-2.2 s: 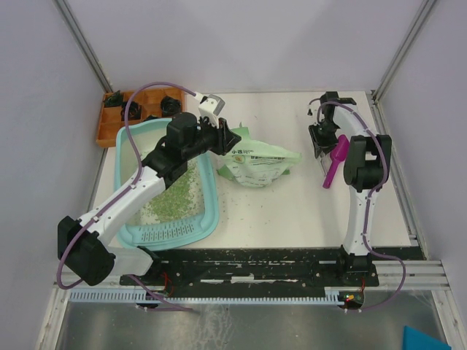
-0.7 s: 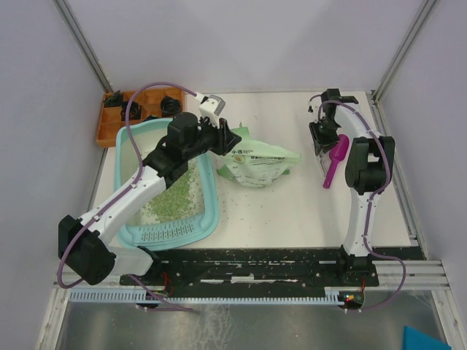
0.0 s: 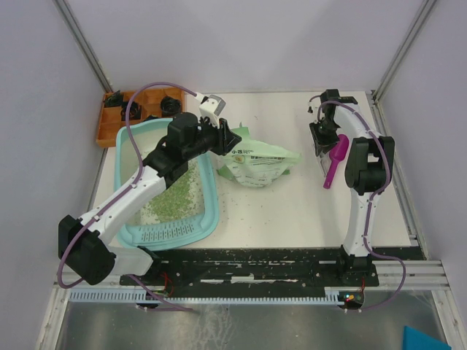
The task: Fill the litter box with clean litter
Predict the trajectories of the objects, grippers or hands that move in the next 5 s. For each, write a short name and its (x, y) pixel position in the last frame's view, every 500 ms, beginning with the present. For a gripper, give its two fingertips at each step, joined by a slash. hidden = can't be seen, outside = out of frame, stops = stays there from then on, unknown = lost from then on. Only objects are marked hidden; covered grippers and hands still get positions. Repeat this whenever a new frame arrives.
long white bag clip: (321, 159) (321, 159) (321, 160) (320, 158) (319, 151) (321, 133) (322, 125) (322, 141) (322, 147) (315, 149) (301, 156)
robot's left gripper: (237, 136)/(241, 138) (237, 136)/(241, 138) (238, 136)/(241, 138) (237, 137)/(241, 139) (228, 134)/(242, 142) (228, 133)/(242, 152) (231, 147)/(238, 169) (238, 138)/(244, 160) (238, 143)/(241, 158) (243, 155)/(243, 155) (242, 159)/(242, 159)
robot's right gripper: (319, 155)/(323, 154) (319, 155)/(324, 154) (319, 155)/(324, 154) (322, 154)/(322, 154) (320, 139)/(320, 139) (322, 122)/(322, 122) (328, 118)/(328, 118) (328, 137)/(328, 137) (327, 143)/(327, 143) (321, 144)/(321, 144) (311, 153)/(311, 153)

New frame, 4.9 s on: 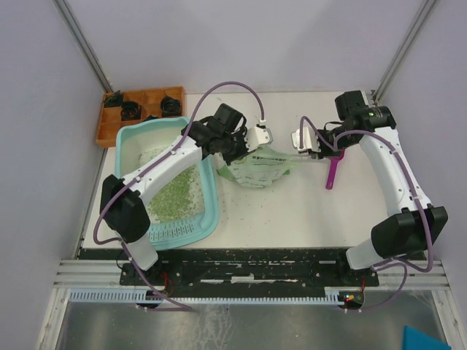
long white bag clip: (301, 157) (301, 152) (304, 155) (304, 157) (302, 157) (292, 157) (281, 157) (276, 156) (272, 155) (270, 154) (268, 156)
robot's right gripper: (312, 154)/(312, 154) (304, 148)/(304, 148) (307, 146)/(307, 146) (306, 158)/(306, 158) (303, 155)/(303, 155) (296, 157)/(296, 157) (289, 154)/(289, 154) (282, 154)/(282, 154) (279, 154)/(279, 154) (276, 154)/(276, 154) (274, 154)/(274, 154)

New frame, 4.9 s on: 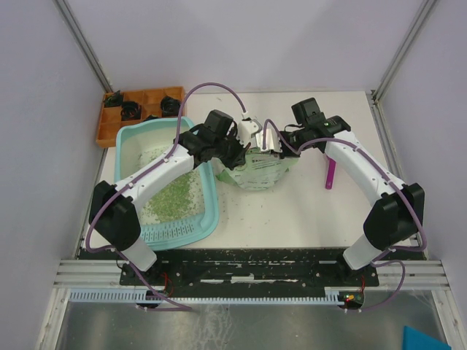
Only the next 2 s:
robot's left gripper: (245, 163)/(245, 163) (245, 157)/(250, 163) (237, 147)/(253, 164) (187, 105)/(214, 118) (129, 114)/(155, 106)
robot's right gripper: (274, 154)/(274, 154) (275, 165)/(273, 151) (280, 159)/(281, 142) (306, 87)/(326, 67) (342, 109)/(369, 106)

